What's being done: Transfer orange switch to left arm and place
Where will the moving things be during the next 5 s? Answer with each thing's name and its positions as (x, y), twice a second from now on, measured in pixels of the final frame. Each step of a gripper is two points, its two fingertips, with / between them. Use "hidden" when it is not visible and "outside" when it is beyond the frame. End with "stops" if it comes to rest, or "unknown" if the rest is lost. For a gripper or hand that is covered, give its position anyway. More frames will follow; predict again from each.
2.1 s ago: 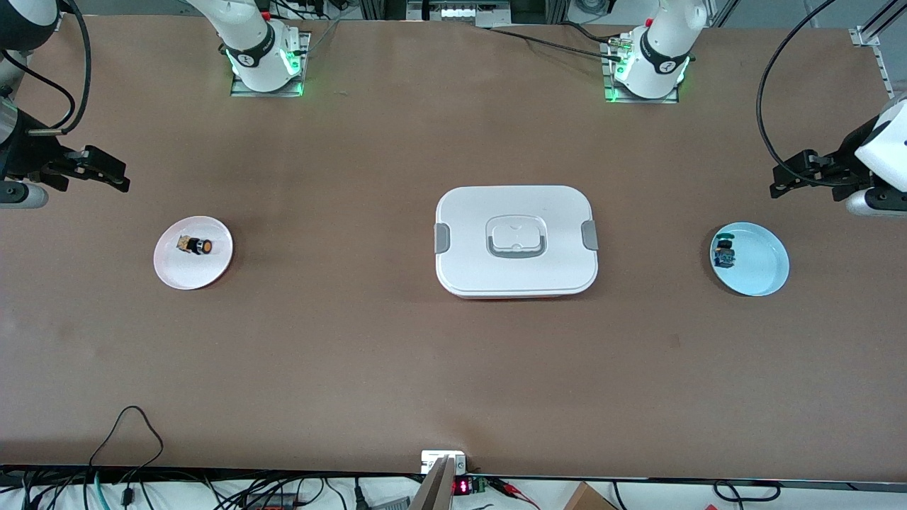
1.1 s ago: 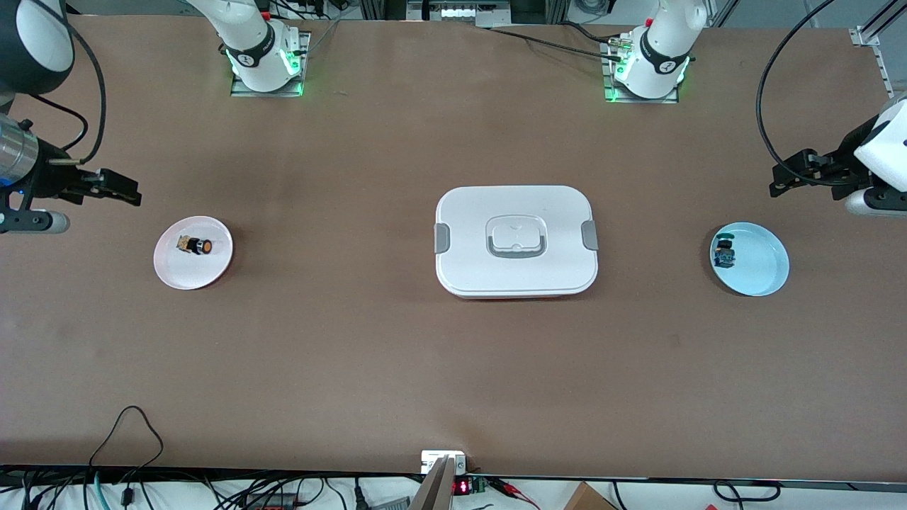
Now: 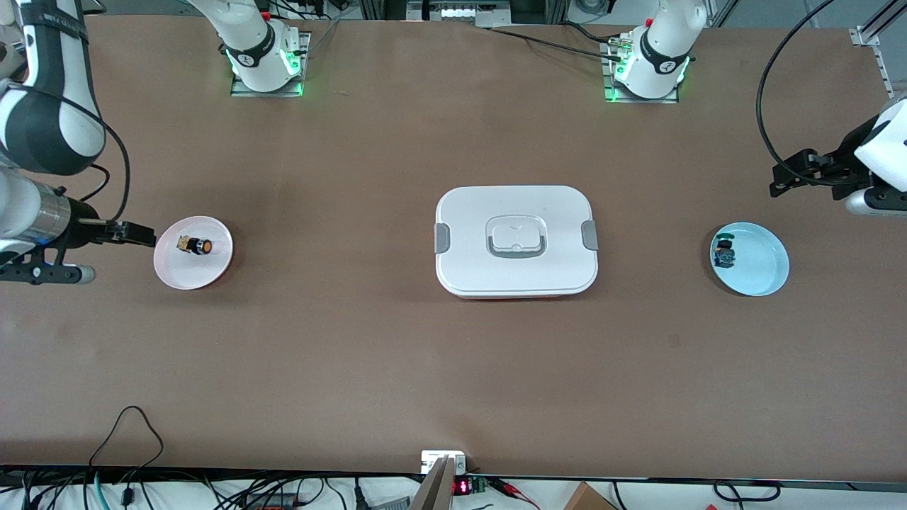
orange and black switch: (196, 245) (196, 245) (196, 245) (196, 245) (196, 245) (196, 245) (196, 245) (195, 243) (193, 241) (185, 242) (248, 208)
robot's right gripper: (104, 240)/(151, 243) (123, 266)/(167, 270) (151, 260)/(191, 262) (163, 252)/(200, 255) (174, 247)/(210, 252) (175, 243)/(210, 249) (176, 240)/(210, 247) (182, 241)/(208, 246) (178, 239)/(204, 242) (167, 244)/(197, 244) (194, 233)/(230, 224)

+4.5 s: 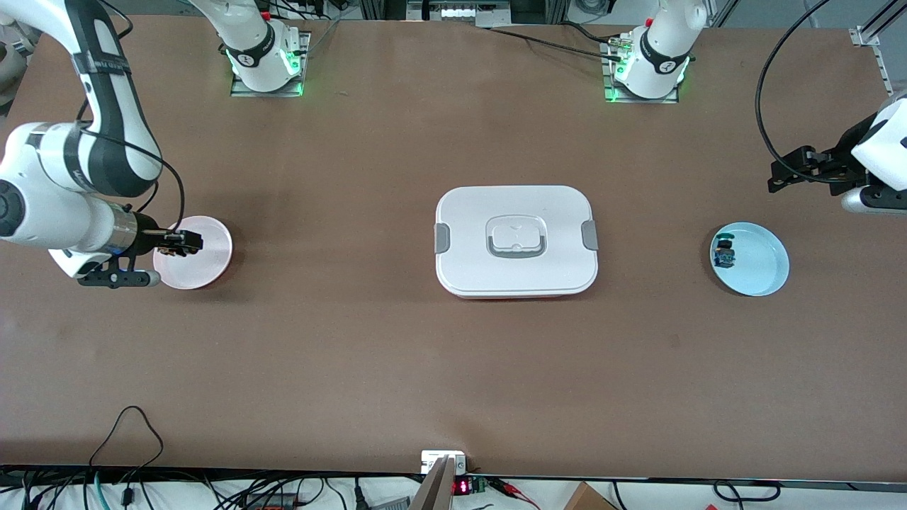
orange and black switch: (184, 242) (248, 208) (312, 173) (375, 142) (434, 122) (459, 119) (497, 122) (503, 119) (507, 116) (511, 113) (515, 111)
robot's left gripper: (772, 187)/(829, 191) (771, 187)/(828, 191) (771, 187)/(828, 191) (762, 187)/(819, 191) (747, 175)/(786, 183) (723, 169)/(732, 177) (670, 167)/(662, 173) (564, 158)/(566, 163) (520, 118)/(532, 127) (498, 117)/(513, 126) (501, 121)/(512, 127)
robot's right gripper: (167, 244)/(197, 244) (194, 233)/(229, 225) (281, 177)/(315, 156) (370, 166)/(395, 130) (431, 149)/(448, 105) (465, 147)/(472, 100) (507, 148)/(509, 103) (513, 144)/(514, 98) (517, 142)/(520, 96) (522, 138)/(525, 92) (524, 138)/(527, 92)

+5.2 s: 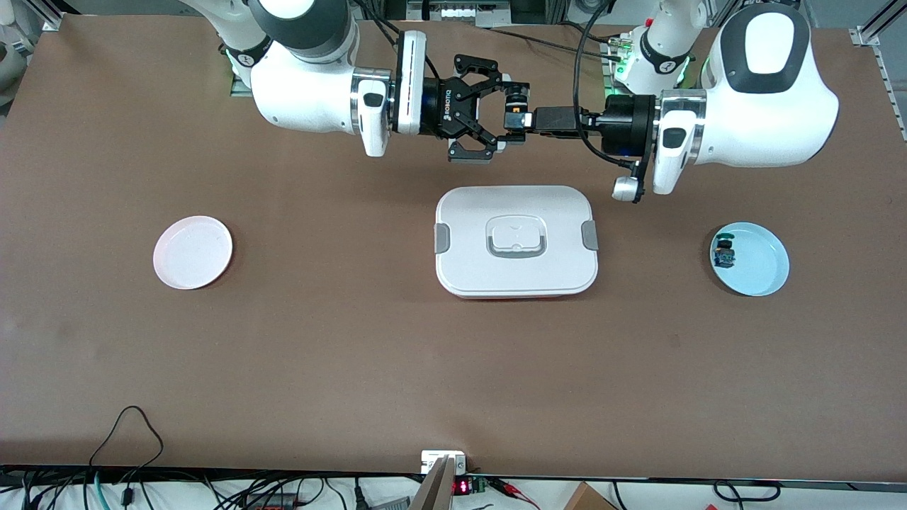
orange and black switch: (517, 111) (522, 107) (552, 113) (654, 138) (722, 163) (773, 188) (779, 213) (779, 235) (776, 243) (773, 250) (769, 255)
robot's left gripper: (506, 120)/(513, 125) (513, 116)/(519, 120) (541, 126)/(544, 129) (652, 148)/(654, 148) (721, 173)/(731, 172) (760, 197)/(777, 196) (765, 220)/(785, 220) (767, 242)/(788, 242) (759, 256)/(779, 255) (760, 257)/(779, 257) (756, 262)/(775, 263)
robot's right gripper: (526, 137)/(528, 91) (531, 133)/(534, 86) (526, 141)/(530, 77) (499, 169)/(508, 108) (465, 183)/(472, 121) (425, 192)/(425, 133) (361, 194)/(355, 138) (326, 205)/(328, 157) (266, 216)/(287, 182) (200, 201)/(242, 185) (152, 191)/(204, 193)

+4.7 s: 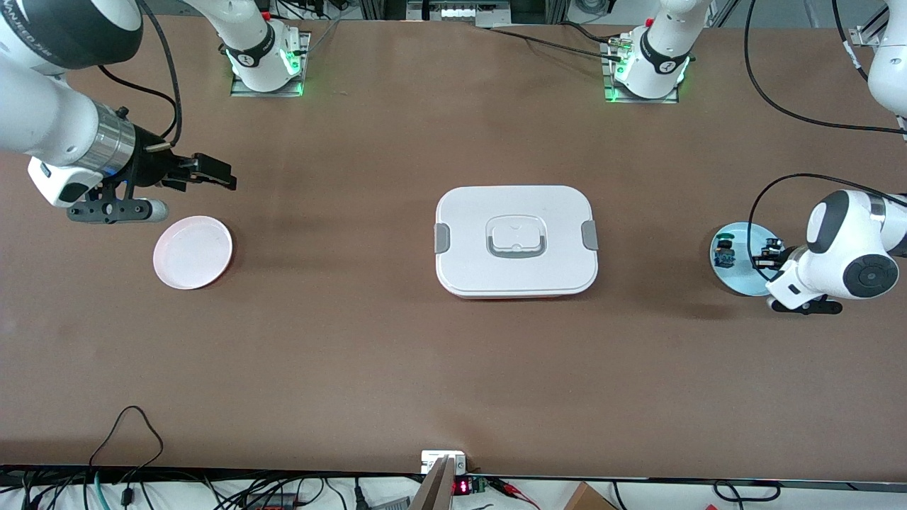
robot's left gripper: (761, 259)/(781, 259) (756, 262)/(775, 263) (751, 262)/(779, 264) (760, 268)/(804, 272) (784, 250)/(838, 254) (782, 214)/(841, 219) (766, 189)/(821, 197) (768, 161)/(825, 165) (779, 179)/(833, 180) (768, 178)/(824, 181) (774, 181)/(832, 184)
robot's right gripper: (186, 187)/(231, 185) (114, 194)/(170, 201) (85, 194)/(138, 205) (74, 197)/(125, 205) (85, 195)/(135, 201) (82, 197)/(134, 202) (60, 195)/(116, 199) (60, 183)/(116, 186) stops

